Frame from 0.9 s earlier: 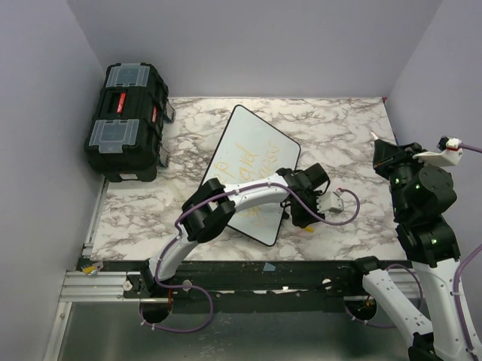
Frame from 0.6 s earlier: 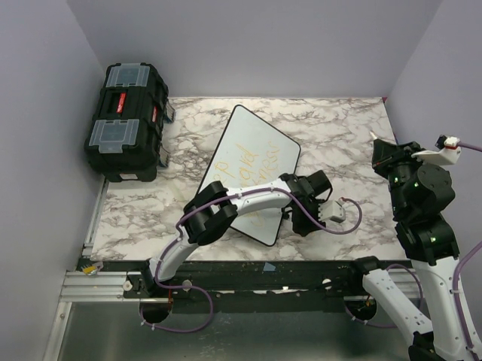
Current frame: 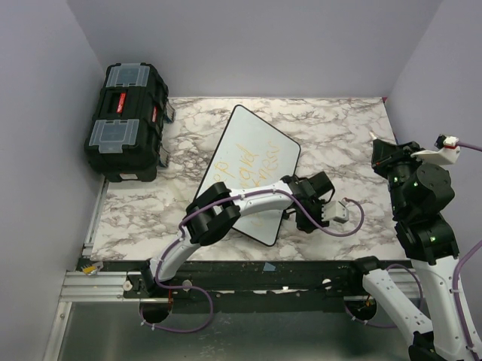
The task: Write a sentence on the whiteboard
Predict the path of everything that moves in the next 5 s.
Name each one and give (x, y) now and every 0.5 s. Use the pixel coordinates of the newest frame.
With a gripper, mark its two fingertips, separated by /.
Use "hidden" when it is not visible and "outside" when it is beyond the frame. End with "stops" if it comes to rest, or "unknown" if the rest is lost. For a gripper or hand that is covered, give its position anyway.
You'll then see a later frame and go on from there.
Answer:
white marker pen: (381, 146) (378, 149) (371, 154) (348, 162) (325, 171) (315, 177) stops
robot's left gripper: (310, 226)/(309, 233) (310, 229)/(310, 229) (303, 224)/(303, 225) (301, 192)/(302, 193) (292, 176)/(293, 177) stops
robot's right gripper: (378, 140)/(379, 141) (376, 140)/(378, 141) (371, 146)/(372, 147) (356, 153)/(358, 154) (320, 165)/(321, 165) (309, 176)/(310, 176) stops

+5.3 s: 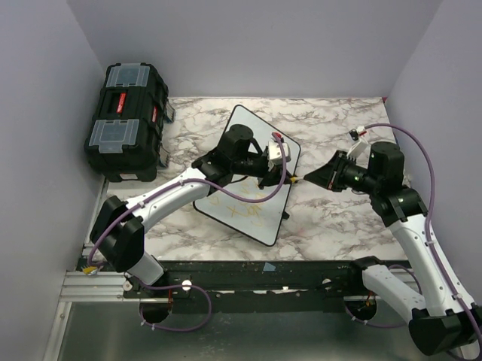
white marker pen: (311, 178) (310, 179) (312, 182) (315, 185) (322, 186) (329, 187) (321, 193) (306, 202) stops
yellow marker cap: (294, 180) (294, 182) (296, 185) (298, 187) (306, 186) (315, 184) (309, 186) (296, 191) stops
robot's left gripper: (292, 179)/(292, 180) (293, 182)/(293, 183) (296, 187)/(296, 188) (298, 187)/(298, 188) (310, 174)/(311, 193) (287, 149)/(300, 174) (246, 137)/(270, 151) (237, 137)/(262, 150) (230, 135)/(256, 147) (211, 132)/(239, 142) (177, 137)/(208, 144)
robot's right gripper: (305, 177)/(306, 177) (303, 179)/(304, 179) (301, 184)/(302, 183) (302, 183)/(303, 183) (315, 175)/(316, 175) (327, 179)/(328, 180) (324, 185)/(325, 186) (322, 176)/(334, 190) (326, 155)/(343, 170) (310, 147)/(326, 154) (308, 163)/(324, 166)

